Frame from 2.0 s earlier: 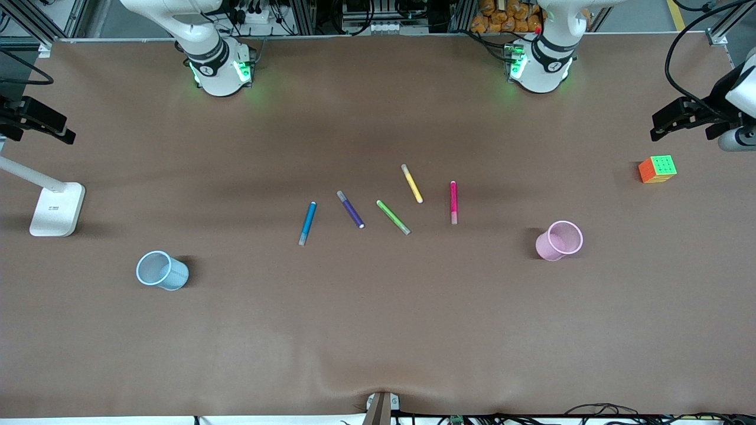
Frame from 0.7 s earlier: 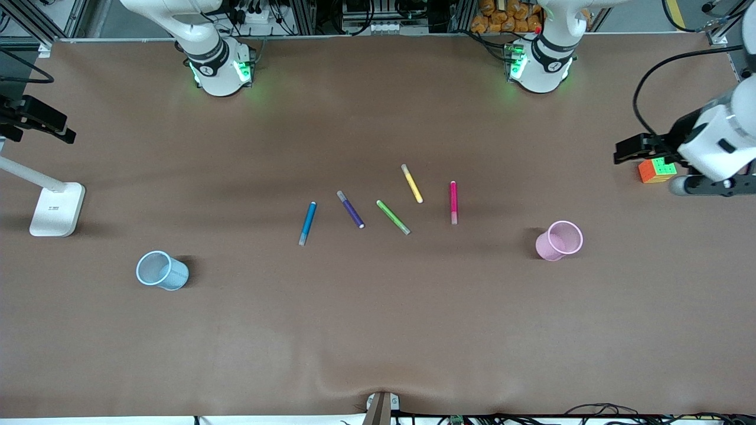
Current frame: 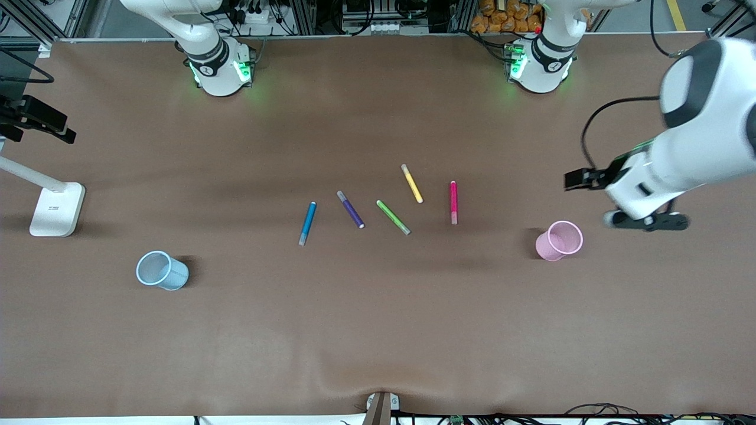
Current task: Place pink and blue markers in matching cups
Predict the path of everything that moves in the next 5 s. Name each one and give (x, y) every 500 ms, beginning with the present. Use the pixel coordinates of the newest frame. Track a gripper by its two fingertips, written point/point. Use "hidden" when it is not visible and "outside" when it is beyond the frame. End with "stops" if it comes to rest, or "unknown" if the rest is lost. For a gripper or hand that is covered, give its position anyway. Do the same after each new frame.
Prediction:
pink marker: (454, 202) (454, 202) (454, 202) (454, 202) (454, 202) (454, 202) (454, 202) (454, 202) (454, 203) (470, 206) (500, 212)
robot's left gripper: (571, 187)/(613, 189) (523, 206)/(562, 208) (508, 206)/(547, 206) (497, 207)/(534, 208) (482, 215)/(516, 215) (463, 216)/(495, 215) (446, 216)/(470, 214) (448, 214)/(465, 213) (454, 213)/(459, 213) (461, 221)/(466, 220) (505, 227)/(511, 225)
robot's right gripper: (23, 137)/(72, 138) (23, 137)/(72, 138) (23, 137)/(72, 138) (23, 137)/(72, 138) (22, 137)/(72, 138) (22, 137)/(72, 138) (23, 138)/(72, 140) (23, 139)/(72, 140) (59, 148)/(109, 144) (137, 152)/(185, 148) (217, 189)/(259, 189)

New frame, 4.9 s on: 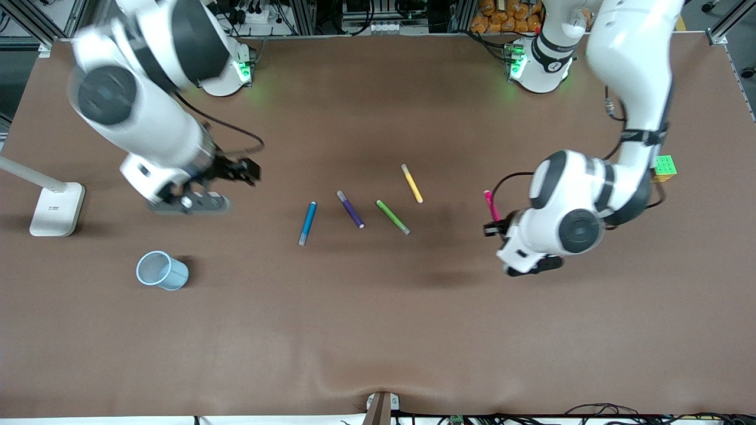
pink marker: (494, 211) (545, 215) (561, 216) (576, 216) (591, 218) (595, 222) (593, 227) (592, 230) hidden hidden hidden
blue marker: (307, 223) (307, 223) (307, 223) (307, 223) (307, 223) (306, 223) (306, 223) (300, 227) (273, 246) (247, 265) (205, 281)
robot's left gripper: (497, 226)/(503, 225) (553, 230)/(559, 229) (573, 231)/(580, 229) (585, 229)/(592, 227) (603, 230)/(610, 227) (614, 232)/(620, 228) (618, 235)/(624, 231) (602, 241)/(607, 236) (605, 247)/(609, 242) (590, 251)/(594, 245) (584, 251)/(587, 245)
robot's right gripper: (210, 183)/(253, 182) (253, 224)/(289, 224) (276, 233)/(309, 232) (286, 236)/(317, 235) (290, 232)/(320, 233) (289, 230)/(318, 232) (293, 232)/(313, 233) (300, 234)/(306, 234) (293, 252)/(299, 251) (266, 274)/(272, 271) (190, 295)/(198, 291)

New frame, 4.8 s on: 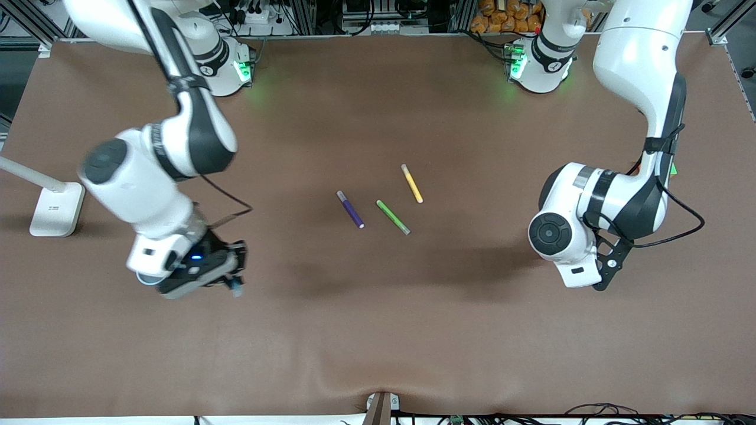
blue marker: (232, 276) (167, 287) (145, 284) (149, 271) (150, 265) (151, 265) (151, 268) (152, 269) (155, 270) stops
robot's left gripper: (587, 251)/(591, 245) (578, 251)/(582, 244) (569, 265)/(585, 237) (567, 267)/(591, 237) (596, 255)/(627, 228) (626, 238)/(665, 217) (654, 211)/(698, 196) (660, 193)/(706, 181) (681, 164)/(733, 159) (656, 144)/(708, 140) (655, 129)/(707, 125)
robot's right gripper: (231, 286)/(239, 283) (146, 302)/(154, 298) (145, 296)/(152, 290) (149, 279)/(154, 273) (157, 265)/(161, 259) (161, 269)/(165, 263) (153, 276)/(156, 270) (156, 276)/(159, 270) (160, 272)/(165, 258) (140, 284)/(155, 248) (119, 269)/(140, 231)

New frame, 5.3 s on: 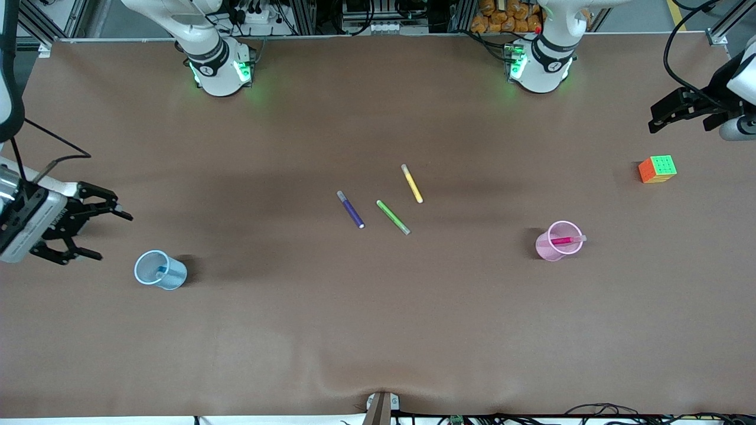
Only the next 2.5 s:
robot's left gripper: (656, 130)/(707, 126) (661, 130)/(712, 126) (670, 130)/(723, 125) stops
robot's right gripper: (103, 256)/(131, 220) (56, 229)/(97, 201) (39, 195)/(86, 182) (37, 149)/(84, 149) (40, 135)/(86, 139) (35, 140)/(81, 145)

